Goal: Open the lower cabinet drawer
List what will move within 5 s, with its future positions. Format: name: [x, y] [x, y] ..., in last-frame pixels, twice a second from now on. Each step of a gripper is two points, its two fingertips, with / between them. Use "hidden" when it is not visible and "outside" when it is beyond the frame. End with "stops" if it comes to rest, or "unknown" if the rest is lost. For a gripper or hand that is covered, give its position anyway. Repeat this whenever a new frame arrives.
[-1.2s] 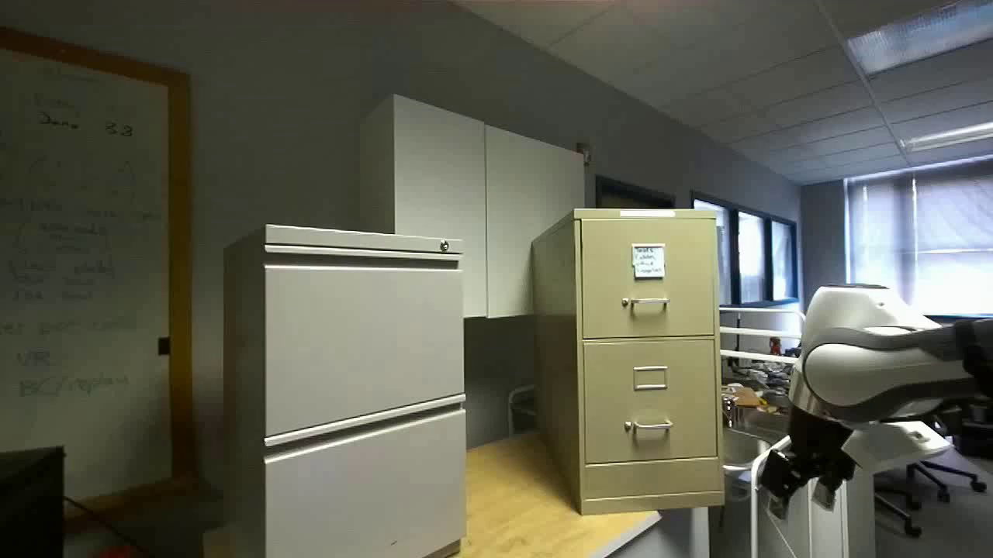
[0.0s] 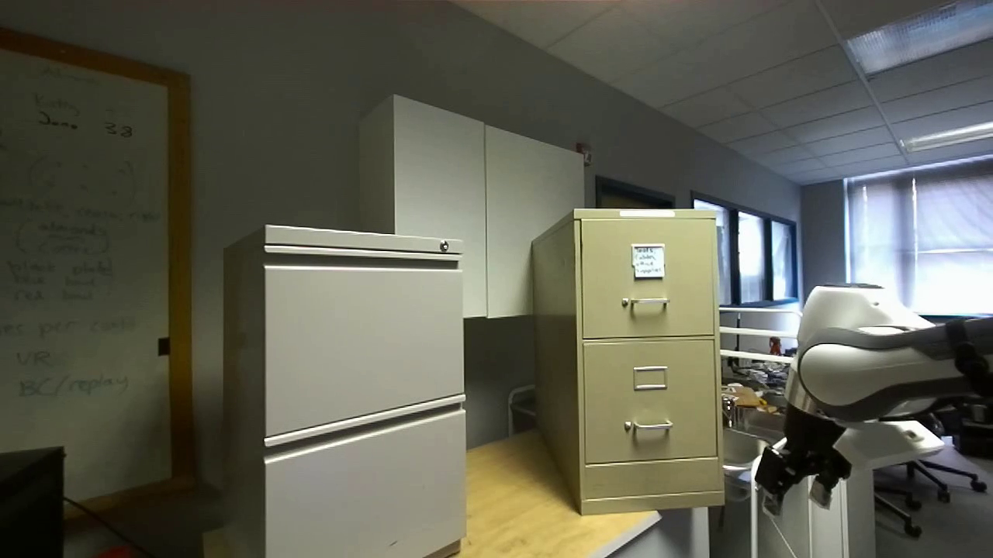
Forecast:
gripper: [818, 501]/[774, 510] [792, 482]/[744, 484] [761, 450]/[714, 445] [721, 413]/[678, 403] [700, 403]/[660, 387] [684, 399]/[650, 378] [668, 436]/[635, 413] [679, 449]/[648, 425] [697, 447]/[668, 423] [688, 445]/[664, 421] [684, 443]/[662, 420]

